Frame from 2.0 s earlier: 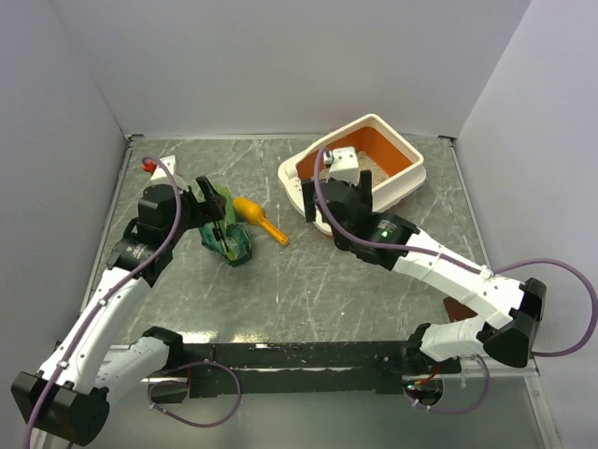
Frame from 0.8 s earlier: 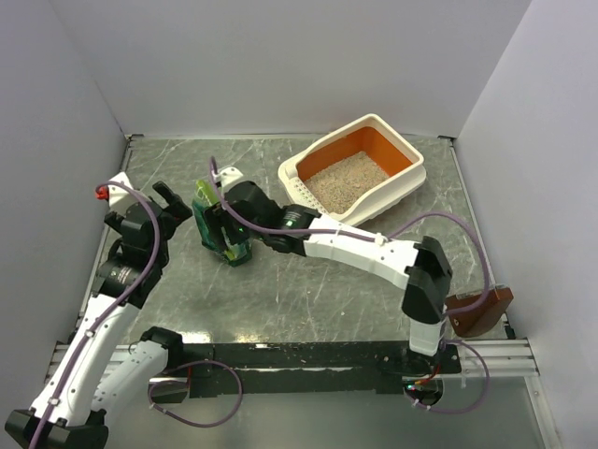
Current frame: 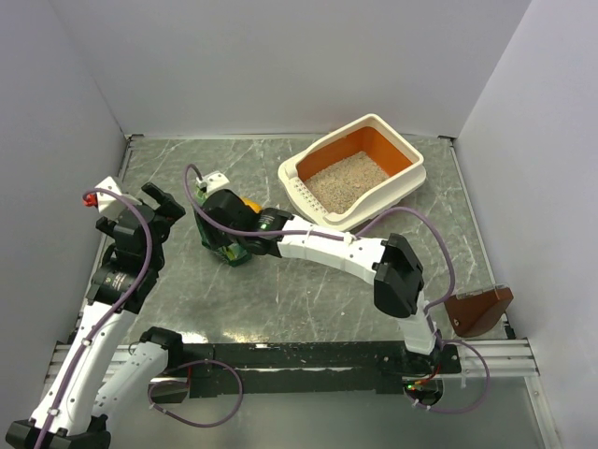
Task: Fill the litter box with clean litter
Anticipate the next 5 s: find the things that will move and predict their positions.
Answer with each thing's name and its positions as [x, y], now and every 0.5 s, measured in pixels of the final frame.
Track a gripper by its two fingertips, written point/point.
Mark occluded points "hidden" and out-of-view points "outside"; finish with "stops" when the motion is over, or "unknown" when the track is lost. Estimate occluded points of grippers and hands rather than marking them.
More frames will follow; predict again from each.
black bag clip: hidden hidden hidden [361, 278] [361, 294] stops
robot's left gripper: [138, 218]/[167, 196] [138, 218]/[167, 196] [139, 217]/[168, 196] [153, 216]/[184, 198] [173, 190]/[207, 182] [203, 163]/[232, 172] [215, 171]/[237, 180] [219, 178]/[237, 187] [213, 168]/[233, 176] [213, 183]/[231, 186] [217, 185]/[233, 188]
robot's right gripper: [209, 235]/[225, 226] [227, 229]/[227, 229] [291, 227]/[292, 226] [367, 271]/[369, 271] [354, 283]/[378, 284] [345, 284]/[372, 284] [342, 292]/[368, 290] [341, 297]/[367, 293] [340, 297]/[366, 293] [338, 302]/[363, 297] [336, 305]/[361, 299]

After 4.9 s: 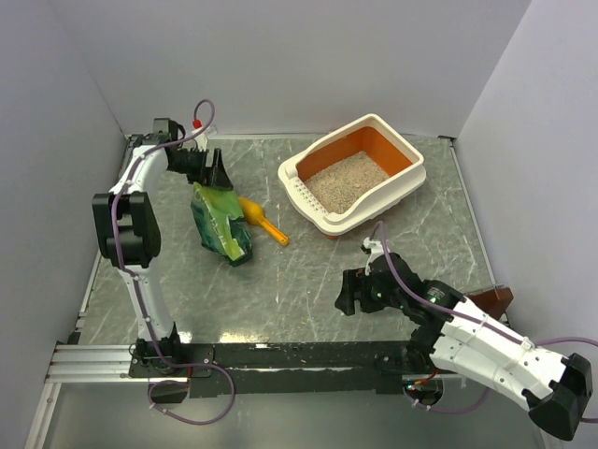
green litter bag: [221, 223] [220, 224] [220, 224] [221, 219] [222, 220] [223, 220] [223, 220] [223, 216] [227, 216] [238, 247] [244, 267]
robot's left gripper: [217, 186]/[233, 188] [220, 181]/[233, 184] [228, 188]/[228, 188] [228, 177]/[228, 177] [228, 172]/[230, 173] [181, 189]/[211, 183] [174, 204]/[205, 197] [174, 206]/[205, 200] [177, 202]/[208, 199] [205, 205]/[232, 217] [214, 220]/[240, 240]
robot's right gripper: [336, 304]/[361, 298] [336, 306]/[360, 300] [335, 308]/[360, 301] [327, 295]/[354, 287] [267, 223]/[291, 219] [242, 200]/[262, 199] [225, 193]/[243, 195] [222, 192]/[222, 192] [211, 188]/[211, 188] [227, 228]/[227, 228] [247, 252]/[243, 236]

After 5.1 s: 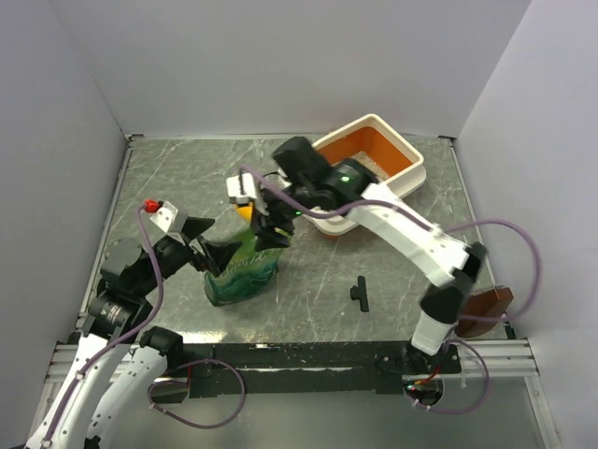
green litter bag: [243, 267] [240, 261] [242, 262] [244, 264] [241, 265] [245, 273] [244, 275] [245, 277] [246, 279] [243, 270] [239, 256]
robot's left gripper: [214, 221]/[240, 240] [227, 213]/[253, 231] [222, 221]/[250, 239] [227, 240]/[242, 250] [228, 245]/[228, 245] [245, 258]/[245, 258] [245, 263]/[245, 263] [243, 264]/[243, 264] [242, 264]/[242, 264] [235, 251]/[235, 251] [209, 222]/[209, 222]
robot's right gripper: [256, 250]/[251, 226] [294, 258]/[296, 228] [303, 272]/[307, 242] [301, 278]/[305, 249] [293, 254]/[303, 228] [287, 236]/[291, 210] [280, 247]/[282, 219] [268, 251]/[268, 223] [267, 259]/[265, 233] [256, 244]/[256, 244] [248, 231]/[248, 231]

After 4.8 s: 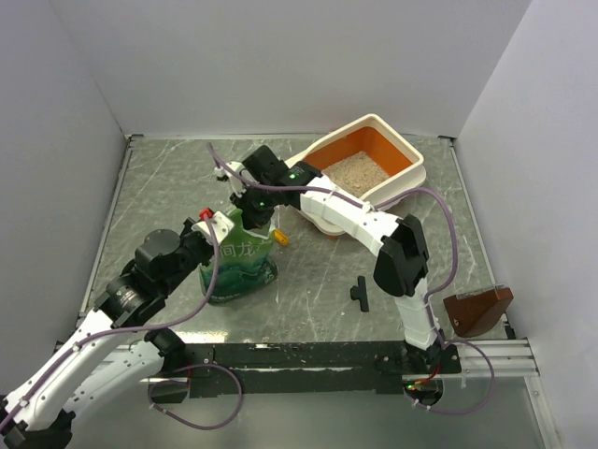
yellow plastic scoop: [259, 219] [259, 219] [259, 219] [259, 219] [259, 219] [258, 218] [256, 219] [253, 217] [272, 156] [291, 203] [303, 261]
robot's left gripper: [217, 225]/[217, 225] [213, 228]/[213, 228] [216, 230]/[216, 230] [217, 231]/[217, 231] [216, 232]/[216, 232] [216, 233]/[216, 233] [216, 234]/[216, 234] [208, 228]/[218, 237] [203, 199]/[222, 216] [226, 200]/[241, 222] [238, 218]/[250, 247]
robot's right gripper: [246, 227]/[246, 227] [250, 236]/[250, 236] [249, 222]/[262, 214] [290, 192]/[305, 186] [265, 223]/[278, 217] [263, 233]/[275, 225] [261, 241]/[272, 232] [267, 235]/[271, 232] [281, 176]/[287, 172] [305, 212]/[310, 207] [332, 296]/[332, 291]

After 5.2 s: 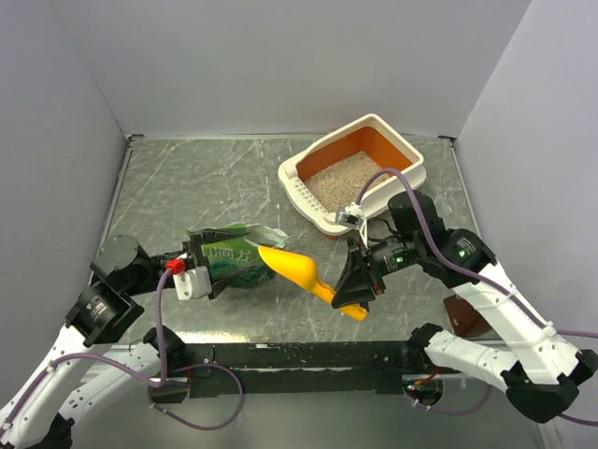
yellow plastic scoop: [307, 280] [294, 289] [295, 290] [294, 253] [284, 218] [276, 195] [280, 199] [284, 202] stops
robot's left gripper: [249, 233]/[255, 264] [258, 243]/[260, 274] [261, 267]/[261, 268] [249, 240]/[249, 241] [249, 216]/[249, 217] [241, 197]/[241, 197] [248, 201]/[249, 202] [248, 201]/[249, 202] [248, 201]/[249, 202] [248, 200]/[249, 201] [245, 197]/[250, 203]
robot's right gripper: [332, 302]/[331, 298] [320, 310]/[319, 305] [317, 319]/[316, 314] [315, 263]/[324, 245] [332, 197]/[358, 183] [343, 185]/[351, 173] [331, 203]/[331, 184] [319, 211]/[318, 192] [317, 210]/[315, 198] [316, 209]/[315, 200] [314, 209]/[313, 204]

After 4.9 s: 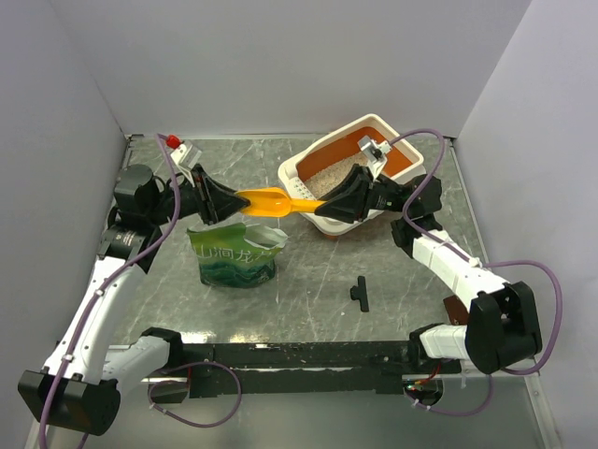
green litter bag: [238, 255] [238, 255] [238, 255] [238, 255] [240, 255] [240, 255] [241, 257] [242, 260] [241, 267] stops
yellow plastic scoop: [284, 203] [297, 193] [314, 208] [314, 215] [304, 226] [289, 232] [272, 235] [266, 243] [259, 257] hidden hidden
robot's left gripper: [246, 198]/[249, 201] [246, 205]/[258, 224] [217, 203]/[235, 224] [211, 219]/[228, 241] [220, 233]/[220, 233] [223, 233]/[223, 233] [231, 237]/[231, 237] [224, 237]/[224, 237] [231, 241]/[231, 241] [237, 243]/[237, 243] [232, 240]/[232, 240]
robot's right gripper: [314, 209]/[313, 204] [329, 204]/[331, 199] [339, 218]/[343, 214] [340, 223]/[343, 219] [329, 232]/[333, 228] [310, 234]/[314, 230] [288, 230]/[293, 228] [274, 240]/[280, 238] [266, 256]/[271, 256] [258, 262]/[261, 263] [255, 257]/[257, 258]

